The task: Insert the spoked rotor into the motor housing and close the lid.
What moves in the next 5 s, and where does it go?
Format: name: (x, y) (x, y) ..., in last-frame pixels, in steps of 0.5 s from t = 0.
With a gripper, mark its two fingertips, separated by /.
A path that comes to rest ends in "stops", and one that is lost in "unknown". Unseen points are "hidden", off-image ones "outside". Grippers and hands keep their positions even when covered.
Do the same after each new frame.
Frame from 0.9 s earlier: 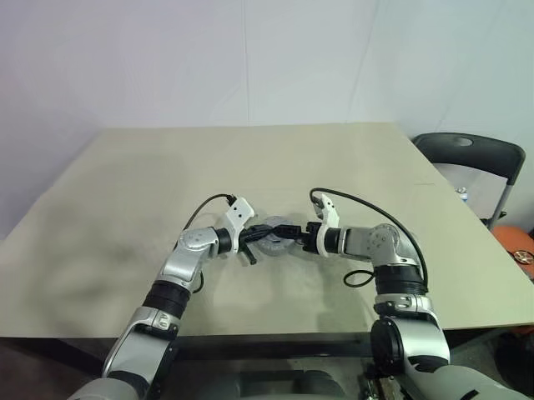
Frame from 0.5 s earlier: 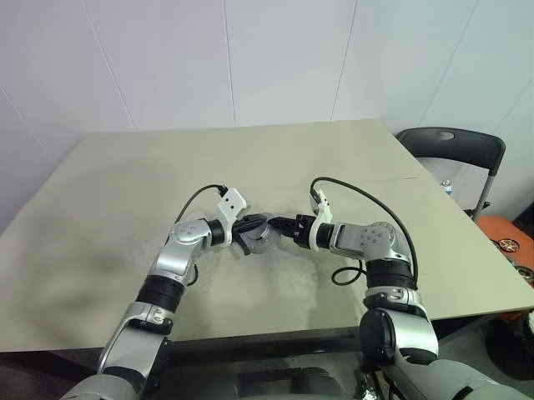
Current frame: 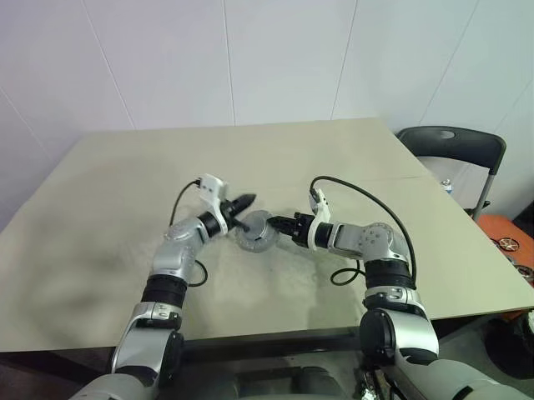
round grey motor housing with lid: (257, 232) (259, 195) (253, 191) (244, 204) (239, 195) (149, 202) (135, 217) (136, 222) stops
left gripper: (255, 195)/(254, 199) (227, 208)/(224, 218) (234, 188)/(238, 207) (250, 189)/(249, 206) (243, 181)/(242, 193) (149, 187)/(149, 198) (138, 199)/(143, 211) (119, 196)/(129, 214) (167, 193)/(188, 208) (209, 194)/(235, 206) (212, 197)/(239, 209)
right gripper: (266, 220)/(270, 226) (270, 189)/(274, 200) (265, 185)/(269, 197) (257, 198)/(261, 209) (255, 182)/(260, 199) (251, 182)/(257, 198) (249, 183)/(256, 198) (247, 186)/(254, 200) (254, 200)/(266, 202) (264, 206)/(281, 199) (268, 202)/(287, 195)

